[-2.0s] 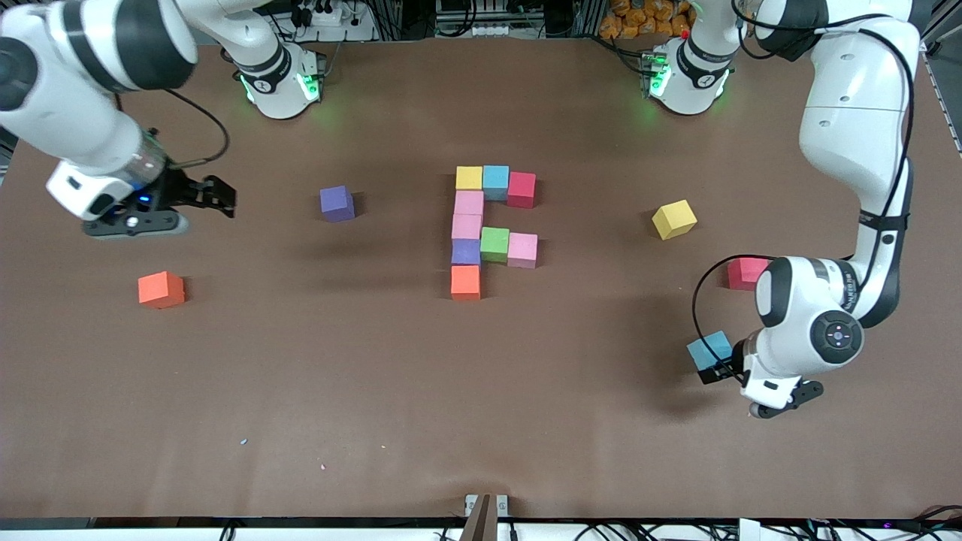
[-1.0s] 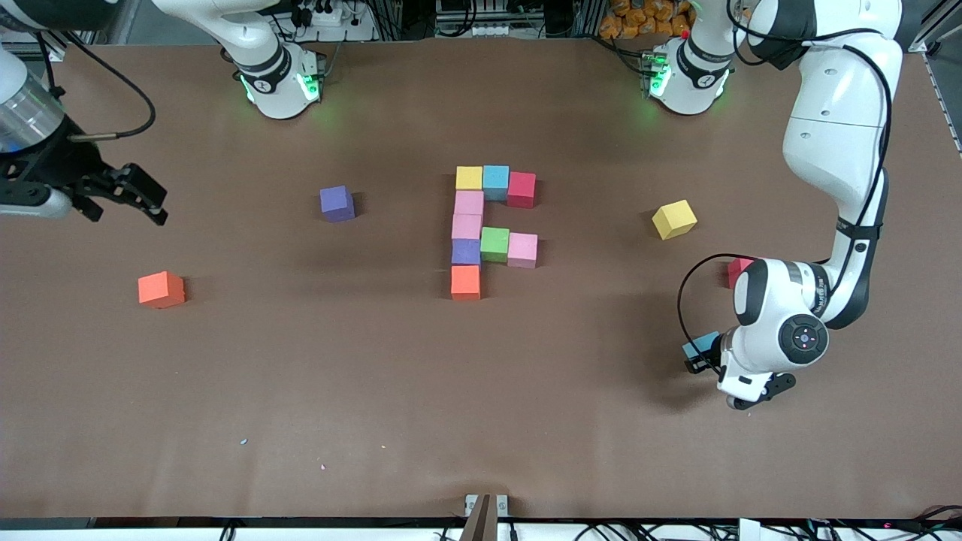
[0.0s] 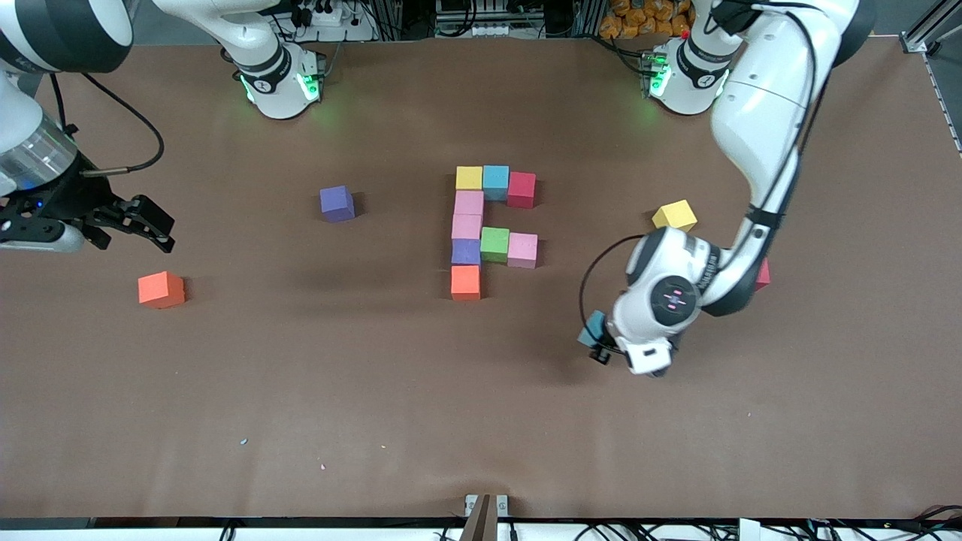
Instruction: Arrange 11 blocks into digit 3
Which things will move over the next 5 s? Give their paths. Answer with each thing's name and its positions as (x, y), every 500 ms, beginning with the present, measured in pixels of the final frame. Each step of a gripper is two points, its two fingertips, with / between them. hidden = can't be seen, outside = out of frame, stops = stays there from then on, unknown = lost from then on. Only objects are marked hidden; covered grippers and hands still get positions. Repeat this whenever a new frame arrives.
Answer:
light blue cube: (597, 331) (544, 306) (521, 292) (509, 288) (500, 286) stops
robot's left gripper: (596, 349)/(606, 326) (545, 322)/(549, 297) (526, 305)/(523, 281) (514, 302)/(512, 278) (504, 301)/(503, 278) (501, 301)/(500, 278) (498, 300)/(497, 277) (496, 304)/(495, 271) (496, 308)/(495, 270) (503, 298)/(507, 258) (557, 294)/(567, 255)

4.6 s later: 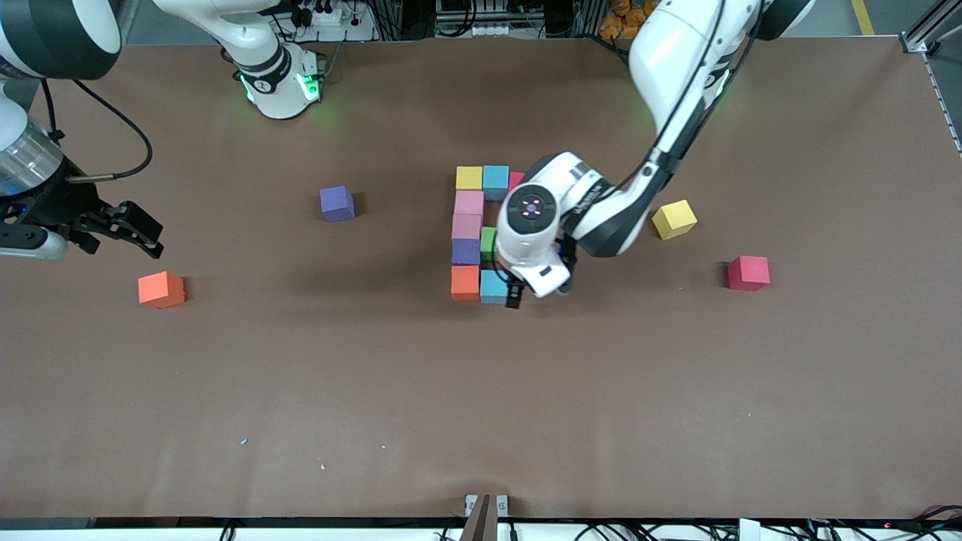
yellow cube: (673, 219) (673, 219) (673, 219) (673, 219) (673, 219) (673, 219) (672, 219) (670, 219) (670, 219) (668, 225) (650, 246)
robot's left gripper: (512, 297)/(517, 257) (570, 290)/(581, 251) (614, 273)/(636, 240) (647, 253)/(677, 229) (663, 243)/(698, 225) (673, 236)/(708, 221) (658, 233)/(693, 219) (657, 228)/(693, 221) (654, 227)/(690, 220) (659, 232)/(682, 226) (645, 260)/(665, 246)

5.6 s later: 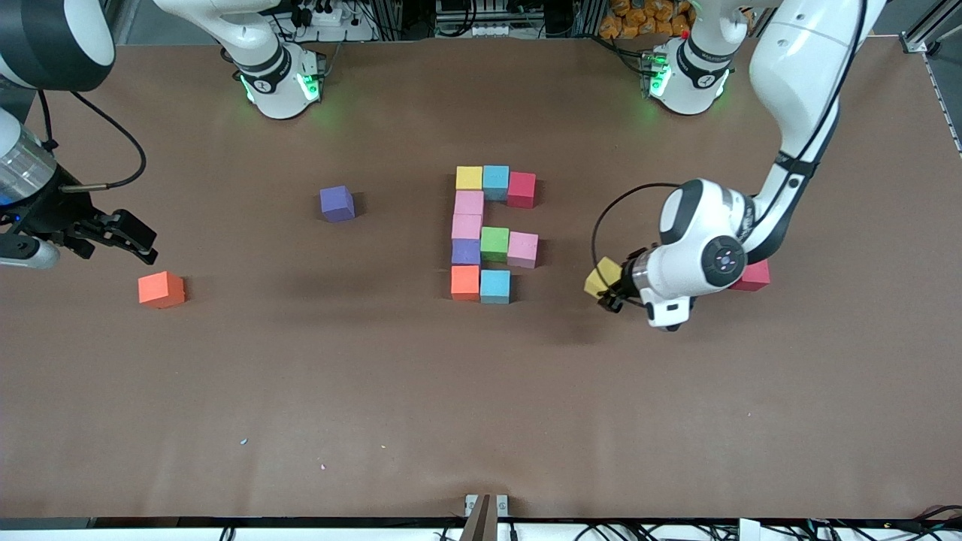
yellow cube: (604, 280) (566, 292) (540, 299) (528, 302) (528, 301) (527, 298) (525, 294) stops
robot's left gripper: (602, 295)/(616, 274) (569, 312)/(575, 287) (534, 316)/(536, 291) (531, 317)/(531, 293) (531, 315)/(531, 291) (529, 312)/(529, 288) (529, 308)/(529, 285) (528, 306)/(528, 282) (527, 305)/(527, 281) (527, 304)/(526, 281) (529, 309)/(526, 272)

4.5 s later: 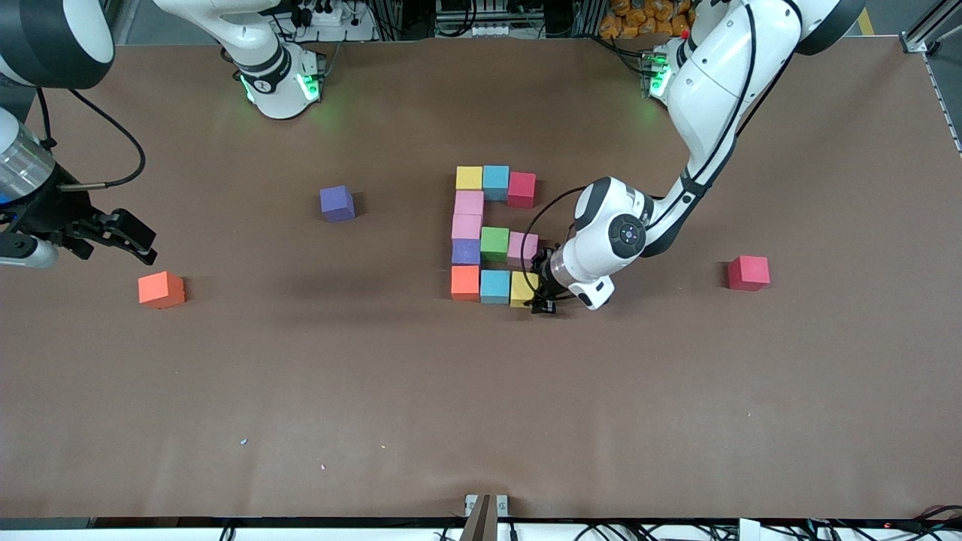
robot's left gripper: (527, 304)/(526, 281) (529, 309)/(526, 272) (526, 304)/(522, 266) (526, 302)/(523, 265) (527, 297)/(523, 259) (531, 297)/(527, 258) (554, 314)/(550, 274) (608, 331)/(606, 286) (669, 317)/(675, 269) (747, 277)/(767, 232) (805, 236)/(845, 204)
robot's right gripper: (93, 255)/(151, 260) (96, 256)/(155, 261) (96, 256)/(154, 261) (94, 256)/(152, 262) (94, 258)/(152, 263) (95, 261)/(153, 266) (96, 261)/(154, 267) (96, 262)/(154, 267) (96, 262)/(154, 267) (95, 262)/(153, 267) (79, 240)/(139, 246)

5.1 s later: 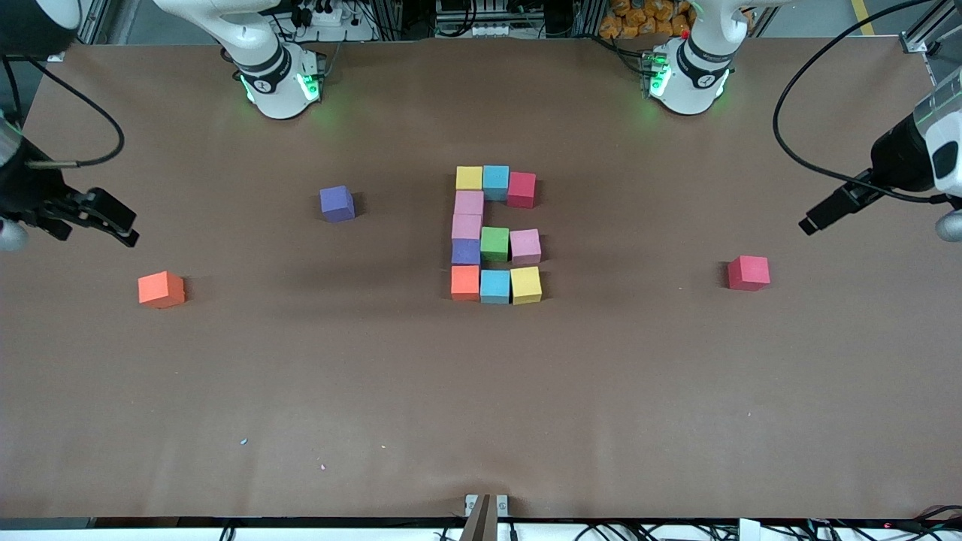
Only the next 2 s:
robot's left gripper: (805, 230)/(849, 201) (803, 209)/(863, 196) (806, 186)/(873, 181) stops
robot's right gripper: (72, 236)/(134, 242) (58, 231)/(121, 238) (42, 231)/(105, 240) (40, 231)/(105, 233) (36, 230)/(102, 231)

